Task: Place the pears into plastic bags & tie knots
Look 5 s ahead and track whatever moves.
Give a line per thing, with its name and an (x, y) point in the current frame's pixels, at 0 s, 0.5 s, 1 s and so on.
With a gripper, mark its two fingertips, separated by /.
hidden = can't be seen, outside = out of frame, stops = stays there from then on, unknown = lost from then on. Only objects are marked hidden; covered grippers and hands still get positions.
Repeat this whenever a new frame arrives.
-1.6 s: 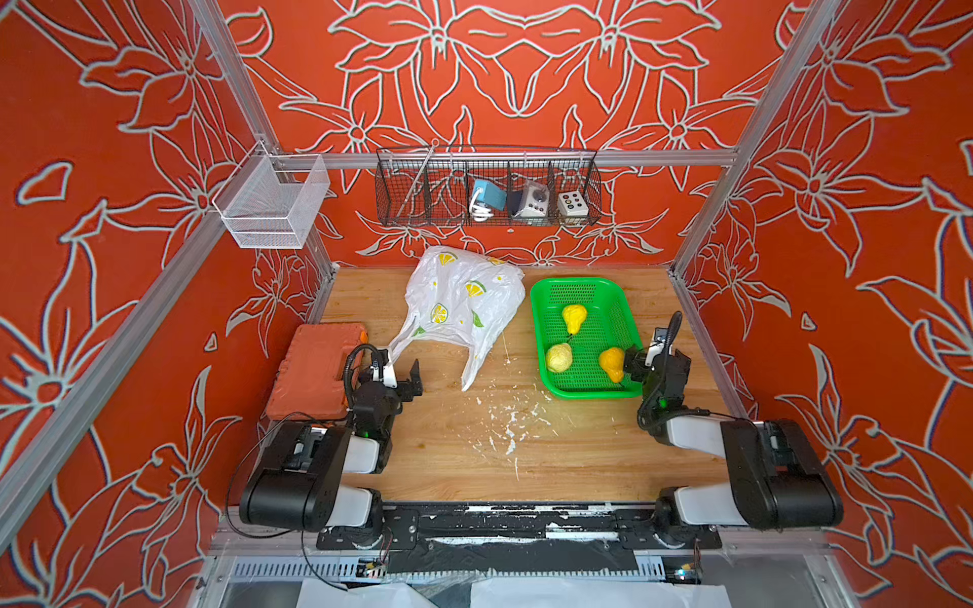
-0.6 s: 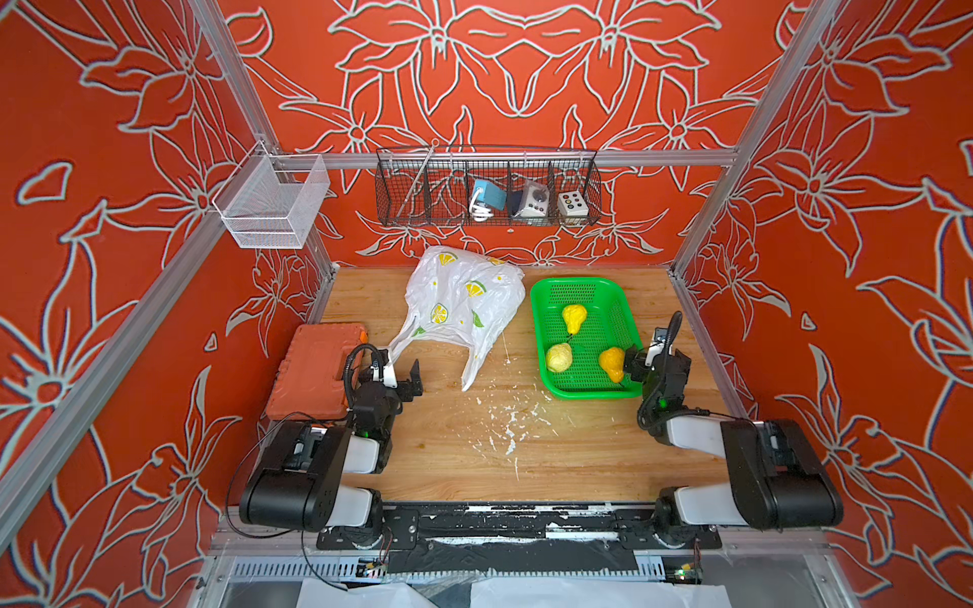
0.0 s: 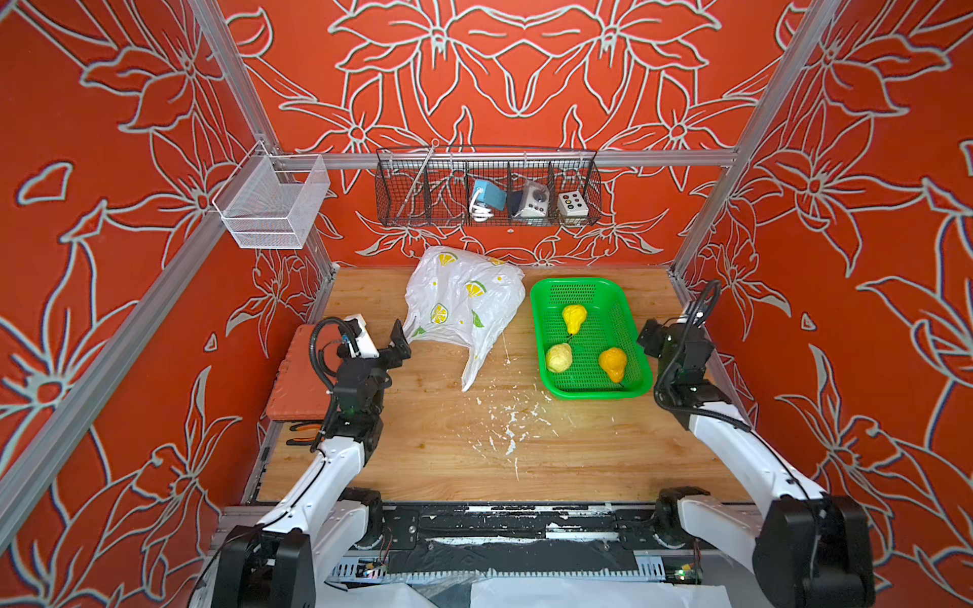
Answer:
white plastic bag with lemon print: (459, 306) (459, 306) (459, 306) (459, 306) (468, 317) (469, 325) (462, 329) (462, 330) (471, 332) (476, 338) (478, 340)
robot's left gripper: (363, 329)/(399, 321) (403, 321)/(435, 317) (400, 325)/(433, 317) (399, 320)/(432, 311) (418, 318)/(453, 322) (422, 348)/(454, 362) (441, 354)/(470, 374) (460, 348)/(473, 358) (473, 334)/(473, 334) (481, 340)/(481, 340) (486, 337)/(487, 337)
robot's right gripper: (653, 320)/(694, 335) (589, 322)/(611, 330) (488, 357)/(510, 357) (469, 371)/(477, 371) (494, 376)/(495, 376) (513, 386)/(514, 386) (515, 385)/(516, 385) (516, 387)/(517, 386) (556, 347)/(581, 345) (554, 358)/(581, 358) (552, 350)/(579, 354)

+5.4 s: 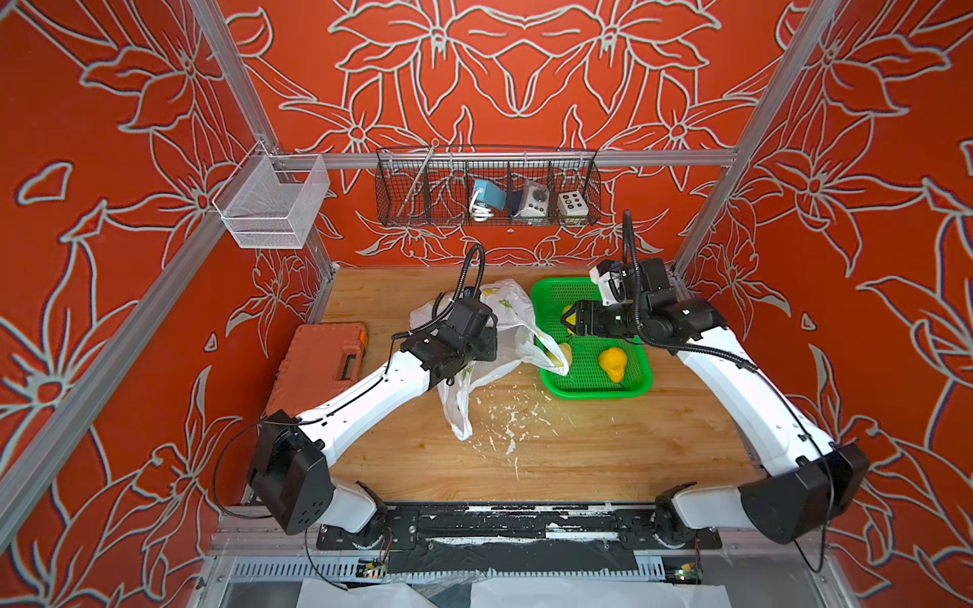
pale yellow pear: (559, 357) (559, 357) (559, 357) (559, 357) (559, 357) (559, 357) hidden (572, 334) (528, 339) (528, 325) (500, 342)
robot's left gripper: (486, 336)/(486, 337) (487, 335)/(488, 335) (462, 336)/(494, 344) (475, 332)/(504, 342) (467, 313)/(468, 314) (477, 335)/(478, 335) (477, 336)/(478, 336) (478, 321)/(479, 321) (484, 320)/(484, 320) (485, 322)/(486, 322) (489, 327)/(490, 327)
robot's right gripper: (560, 320)/(586, 323) (525, 339)/(539, 337) (528, 330)/(529, 330) (528, 331)/(529, 331) (569, 318)/(596, 321) (554, 354)/(581, 359) (548, 355)/(559, 358) (565, 332)/(577, 334) (522, 339)/(535, 338) (522, 326)/(533, 324) (492, 339)/(508, 338)

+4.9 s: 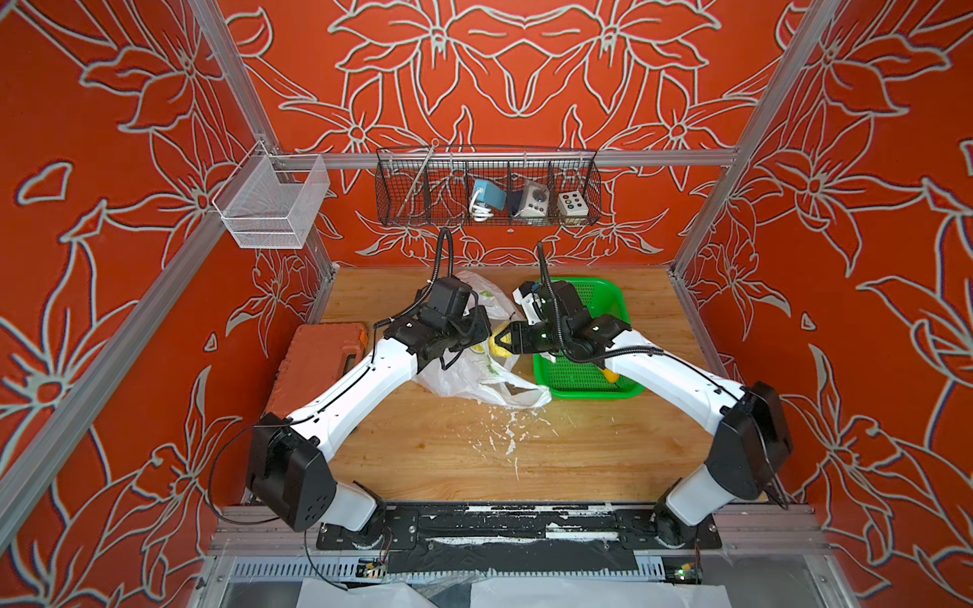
bright yellow pear: hidden hidden (572, 318) (570, 315) (572, 311) (556, 323) (505, 353) hidden hidden hidden hidden
robot's left gripper: (488, 326)/(489, 326) (487, 327)/(487, 326) (481, 329)/(481, 329) (478, 335)/(479, 335) (478, 335)/(478, 334) (477, 334)/(478, 334) (480, 334)/(481, 334) (480, 338)/(481, 337) stops
robot's right gripper: (496, 340)/(510, 339) (507, 328)/(526, 326) (562, 303)/(588, 310) (557, 309)/(582, 312) (567, 320)/(575, 321) (570, 319)/(578, 320) (503, 370)/(511, 369) (478, 356)/(497, 352) (505, 339)/(527, 335) (580, 343)/(609, 347) (591, 358)/(623, 361)

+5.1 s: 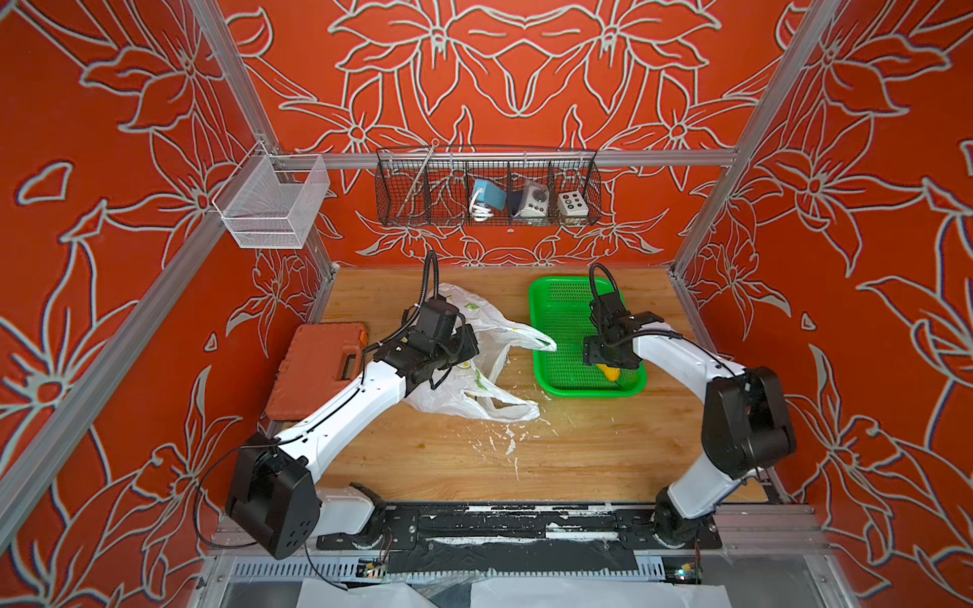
orange-yellow pear: (608, 363) (598, 355) (584, 336) (517, 354) (490, 348) stops
robot's left gripper: (474, 342)/(475, 341) (474, 343)/(475, 343) (474, 344)/(475, 344) (479, 337)/(479, 337) (483, 339)/(483, 339) (484, 338)/(485, 337) (484, 338)/(485, 337) (483, 334)/(484, 334) (485, 337)/(486, 337) (485, 337)/(486, 337) (470, 339)/(492, 331)
robot's right gripper: (591, 358)/(623, 360) (587, 351)/(610, 352) (573, 330)/(595, 333) (506, 350)/(525, 349) (472, 343)/(493, 342) (520, 327)/(535, 324) (496, 349)/(512, 348) (480, 347)/(506, 346) (533, 323)/(559, 318) (545, 346)/(570, 341) (544, 333)/(544, 333)

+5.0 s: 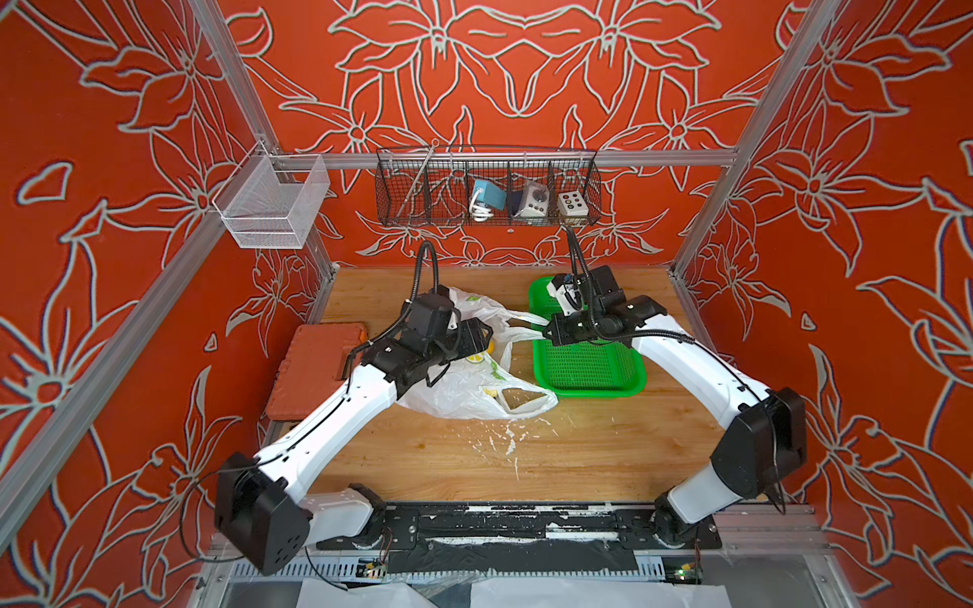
white plastic bag with lemon print: (467, 360) (461, 353) (456, 350) (492, 344) (553, 333) (542, 318) (531, 315) (526, 316) (523, 316) (529, 325) (524, 341)
orange-yellow pear: (482, 347) hidden hidden hidden hidden hidden (540, 318) (540, 318) hidden hidden hidden
green plastic basket: (585, 337) (585, 337) (585, 337) (598, 340) (619, 344) stops
robot's left gripper: (470, 339)/(492, 331) (491, 382)/(517, 368) (508, 397)/(533, 378) (518, 375)/(519, 375) (543, 341)/(544, 340) (532, 312)/(533, 312) (520, 298)/(521, 297) (520, 299)/(520, 299) (520, 300)/(520, 300) (466, 260)/(486, 250) (509, 284)/(534, 291)
robot's right gripper: (544, 333)/(544, 333) (541, 331)/(542, 331) (538, 326)/(539, 326) (564, 326)/(565, 326) (654, 332)/(655, 333) (642, 301)/(643, 302) (608, 294)/(633, 302) (555, 304)/(574, 306) (541, 312)/(542, 312) (549, 260)/(550, 260) (530, 266)/(531, 266)

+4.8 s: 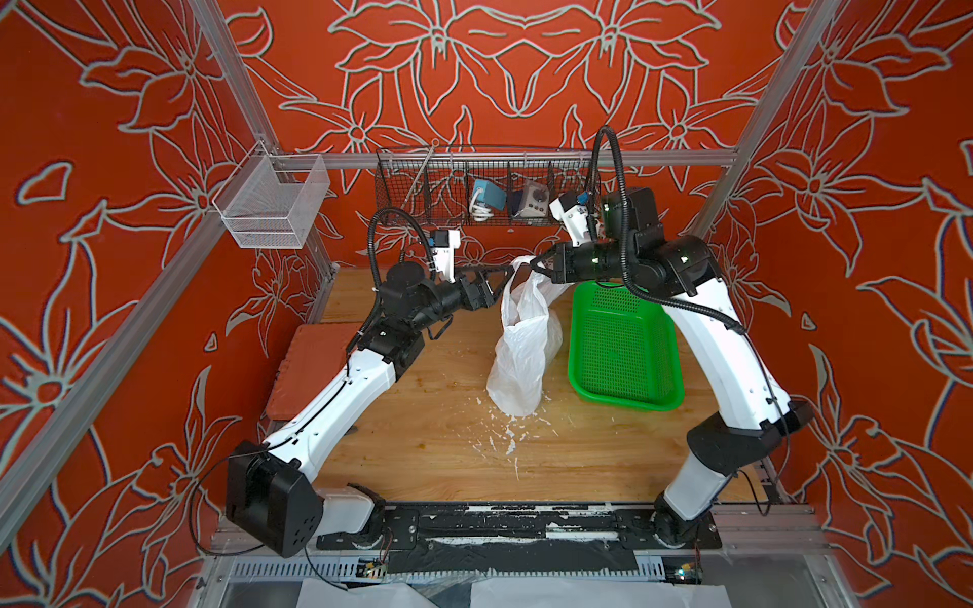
robot's left gripper: (489, 269)/(513, 270) (529, 285)/(554, 294) (522, 283)/(523, 283) (532, 282)/(532, 282) (529, 290)/(531, 292) (504, 270)/(523, 283) (544, 273)/(551, 277) (536, 277)/(543, 279) (540, 278)/(540, 278) (534, 290)/(535, 291) (533, 294)/(534, 294)
robot's right gripper: (532, 264)/(533, 264) (527, 266)/(527, 266) (552, 246)/(574, 246) (514, 259)/(530, 251) (521, 252)/(521, 252) (528, 249)/(529, 249) (527, 247)/(528, 247) (528, 247)/(528, 247) (540, 233)/(556, 233) (612, 233)/(641, 245) (616, 250)/(617, 251)

